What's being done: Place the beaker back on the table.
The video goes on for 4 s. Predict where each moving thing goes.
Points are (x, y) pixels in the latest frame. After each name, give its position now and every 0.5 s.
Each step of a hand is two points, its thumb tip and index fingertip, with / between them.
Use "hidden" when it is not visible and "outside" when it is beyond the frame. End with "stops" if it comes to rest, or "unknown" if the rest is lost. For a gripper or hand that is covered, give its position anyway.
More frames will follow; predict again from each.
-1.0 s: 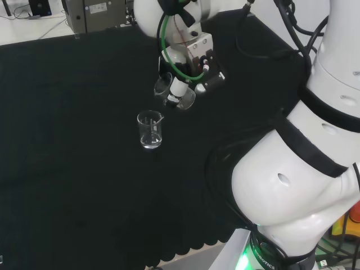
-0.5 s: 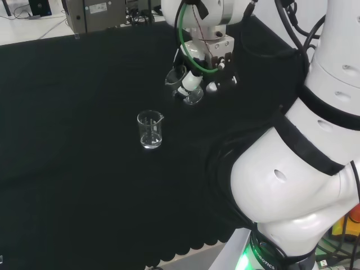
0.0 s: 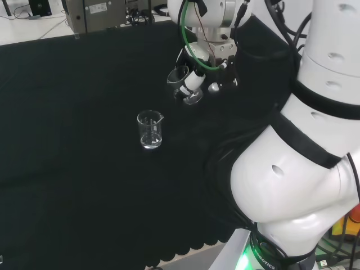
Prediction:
clear glass beaker: (185, 86) (178, 86) (174, 87) (171, 91) (168, 93) (168, 96) (170, 94) (171, 92) (170, 97)
five-fingered robot hand: (178, 97)/(177, 73) (172, 96)/(173, 73) (168, 96)/(170, 75) (165, 99)/(167, 78) (162, 101)/(165, 81) (163, 103)/(166, 83) (166, 102)/(166, 82) (170, 100)/(167, 79) (170, 100)/(166, 83)

